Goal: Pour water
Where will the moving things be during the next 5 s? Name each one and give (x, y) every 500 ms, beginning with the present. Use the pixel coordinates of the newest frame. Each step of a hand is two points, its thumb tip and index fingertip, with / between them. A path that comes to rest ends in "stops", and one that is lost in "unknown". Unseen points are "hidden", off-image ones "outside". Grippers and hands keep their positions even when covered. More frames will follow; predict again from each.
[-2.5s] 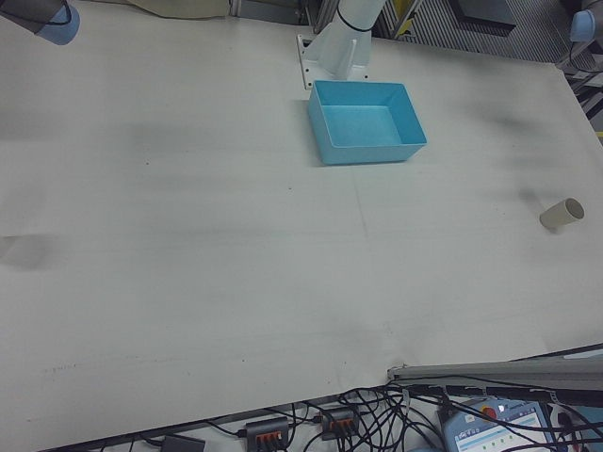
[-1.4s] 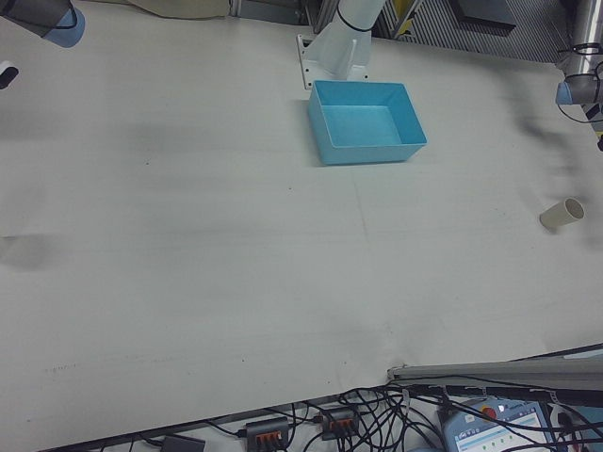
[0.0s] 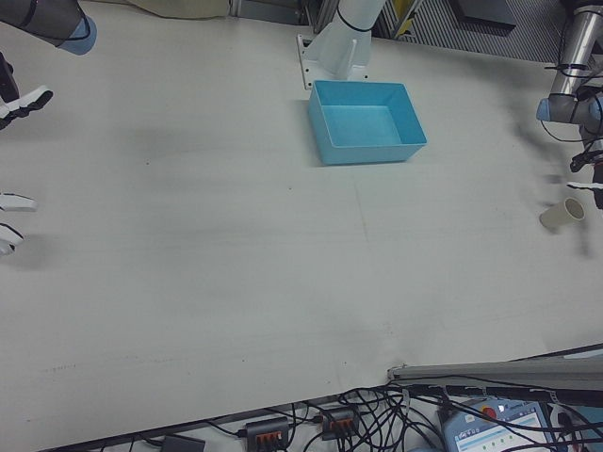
left robot hand: (50, 91)/(36, 204) (53, 93)/(40, 205) (56, 95)/(43, 207) (57, 96)/(42, 209) (57, 97)/(43, 212) (56, 99)/(41, 213) (55, 100)/(39, 215) (54, 99)/(37, 215) (52, 98)/(34, 216) stops
right robot hand: (567, 185)/(601, 234) (561, 185)/(601, 235) (556, 186)/(600, 236) (554, 186)/(599, 237) (553, 187)/(601, 239) (545, 189)/(594, 242) (539, 190)/(588, 245) (537, 191)/(585, 246) (536, 193)/(584, 246) (538, 194)/(586, 246) (541, 194)/(588, 246)

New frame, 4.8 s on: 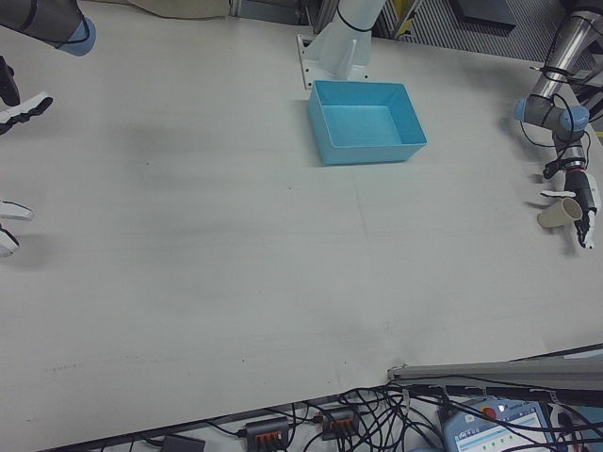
beige cup: (560, 213) (560, 213) (560, 213) (560, 213) (560, 213) (560, 213) (560, 212) (560, 211) (561, 210) (559, 204) (557, 196)
left robot hand: (51, 98)/(32, 216) (49, 99)/(30, 216) (47, 99)/(28, 217) (46, 100)/(27, 218) (46, 99)/(26, 218) (45, 99)/(24, 218) (45, 99)/(23, 218) (44, 98)/(21, 218) (43, 98)/(18, 218) (28, 93)/(12, 216) (10, 86)/(4, 213)
right robot hand: (541, 193)/(589, 246) (540, 195)/(588, 247) (539, 196)/(587, 248) (539, 197)/(582, 245) (538, 199)/(574, 238) (537, 201)/(566, 231) (536, 202)/(561, 226) (537, 203)/(561, 225) (537, 203)/(562, 224) (535, 200)/(559, 218) (533, 195)/(555, 211)

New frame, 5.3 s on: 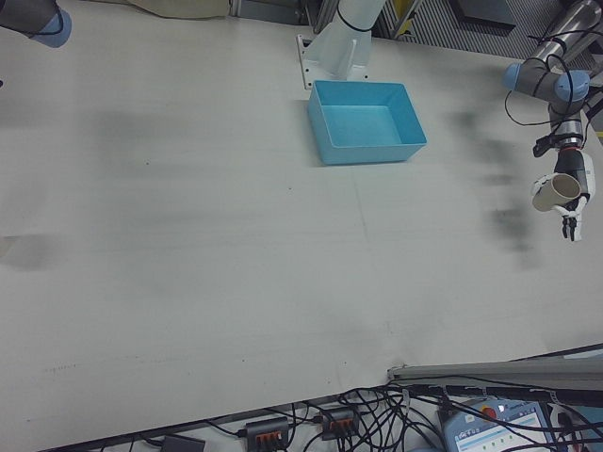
beige cup: (556, 192) (548, 194) (540, 195) (532, 197) (528, 196) (523, 196) stops
right robot hand: (532, 193)/(553, 207) (524, 194)/(545, 209) (516, 196)/(536, 211) (508, 197)/(528, 213) (504, 196)/(523, 212) (500, 195)/(518, 211) stops

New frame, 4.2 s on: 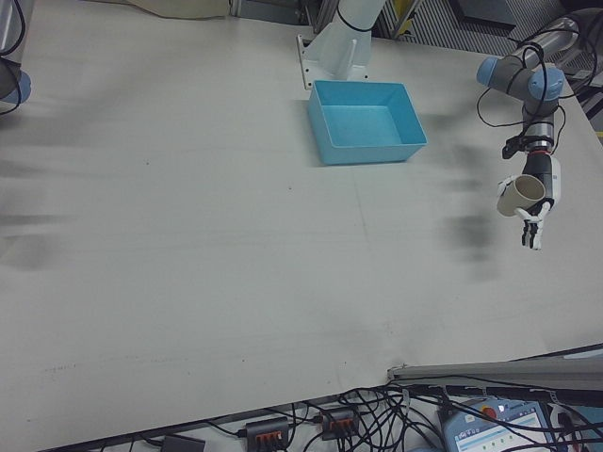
beige cup: (521, 196) (521, 196) (521, 195) (521, 195) (520, 195) (520, 195) (519, 194) (516, 194) (509, 194) (484, 197) (457, 200)
white paper cup: (2, 246) (2, 246) (1, 246) (1, 245) (0, 245) hidden hidden hidden hidden hidden (154, 224)
left robot hand: outside outside (9, 196)/(0, 257) (10, 197)/(0, 257) (11, 199)/(0, 256) outside outside outside outside outside (179, 197)/(173, 243)
right robot hand: (498, 195)/(515, 210) (498, 195)/(515, 210) (497, 194)/(515, 210) (497, 194)/(515, 210) (497, 194)/(514, 209) (497, 194)/(514, 209) (497, 193)/(514, 208) (493, 193)/(511, 208) (487, 193)/(504, 208) (463, 196)/(477, 212) (438, 199)/(448, 216)

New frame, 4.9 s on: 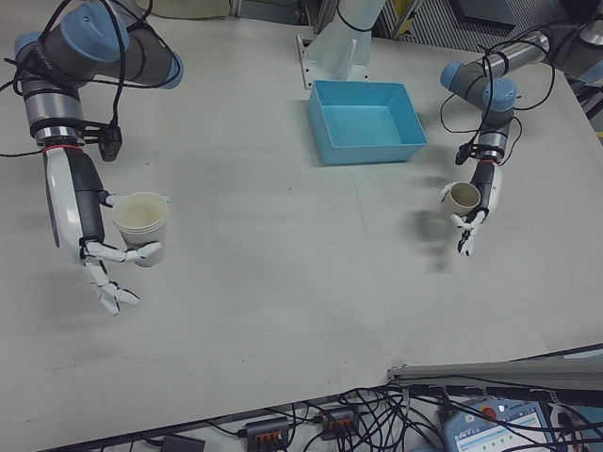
beige cup: (460, 201) (441, 200) (422, 200) (403, 199) (383, 199) (382, 200) (380, 200) (377, 197) (374, 195) (372, 191) (377, 190)
white paper cup: (141, 227) (213, 211) (279, 197) (298, 192) (318, 187) (340, 182) (347, 177) (328, 171) (310, 164) (302, 153) (291, 146)
left robot hand: (168, 199)/(161, 246) (231, 190)/(229, 231) (287, 182)/(291, 217) (303, 181)/(309, 213) (319, 179)/(327, 209) (341, 172)/(349, 203) (348, 166)/(355, 197) (333, 158)/(335, 192) (317, 150)/(315, 186) (308, 135)/(306, 175) (297, 124)/(295, 168)
right robot hand: (441, 199)/(451, 217) (423, 198)/(432, 215) (404, 198)/(412, 213) (385, 197)/(392, 212) (366, 197)/(372, 212) (366, 197)/(370, 212) (364, 197)/(368, 211) (361, 194)/(365, 209) (358, 192)/(363, 207) (356, 189)/(361, 203) (361, 188)/(365, 201)

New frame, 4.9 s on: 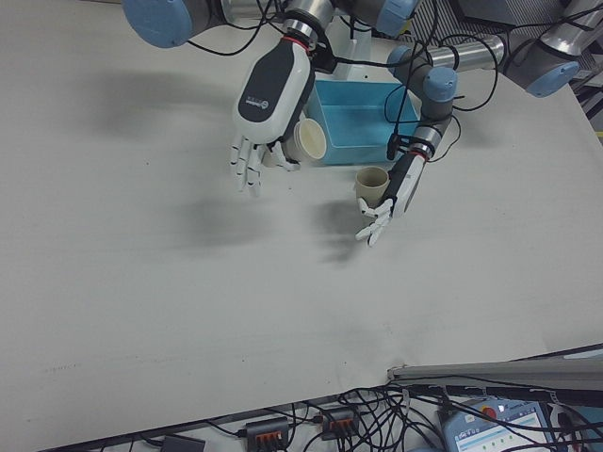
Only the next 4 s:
beige cup: (371, 188) (403, 195) (436, 202) (471, 213) (507, 218) (543, 223) (560, 224) (564, 223) (568, 222)
white paper cup: (295, 144) (274, 153) (253, 161) (226, 174) (168, 163) (109, 151) hidden hidden hidden
left robot hand: (301, 122)/(299, 167) (280, 129)/(279, 176) (260, 136)/(259, 185) (255, 154)/(233, 191) (199, 138)/(173, 182) (141, 121)/(112, 173) outside outside outside
right robot hand: (355, 186)/(360, 200) (386, 193)/(391, 207) (416, 200)/(423, 214) (448, 211)/(459, 226) (483, 216)/(498, 232) (517, 221)/(537, 236) (534, 223)/(555, 237) (541, 222)/(560, 236) (547, 221)/(565, 235)

